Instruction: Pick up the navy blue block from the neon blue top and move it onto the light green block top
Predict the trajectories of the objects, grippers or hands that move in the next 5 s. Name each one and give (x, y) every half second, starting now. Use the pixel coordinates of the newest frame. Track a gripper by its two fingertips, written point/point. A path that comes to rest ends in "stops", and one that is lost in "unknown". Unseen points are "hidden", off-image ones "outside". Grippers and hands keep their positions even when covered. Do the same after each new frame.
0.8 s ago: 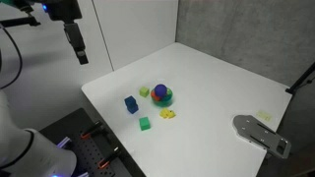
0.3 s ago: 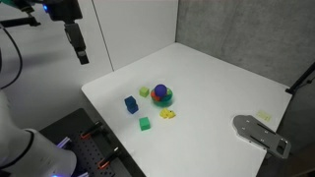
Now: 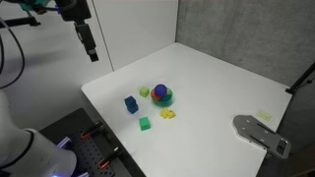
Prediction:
navy blue block: (130, 102) (130, 102) (130, 102) (130, 102) (130, 102) (130, 102) (130, 102) (130, 102) (130, 102) (131, 94) (135, 87)
gripper: (94, 62)/(91, 56) (113, 59)/(108, 52) (126, 68)/(118, 61) (131, 81)/(122, 74) (133, 94)/(125, 87) (132, 102)/(125, 94) (133, 102)/(126, 95) (135, 103)/(128, 96) (135, 105)/(129, 99) (136, 99)/(131, 94) (140, 88)/(135, 84)

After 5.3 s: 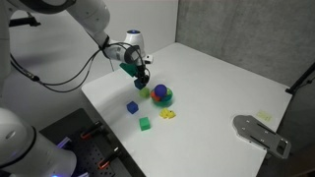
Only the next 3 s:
gripper: (144, 85)/(140, 82) (147, 87)/(142, 84) (149, 88)/(142, 83) (148, 81)/(140, 76) (151, 79)/(142, 74) (149, 83)/(140, 77) (143, 79)/(134, 72)

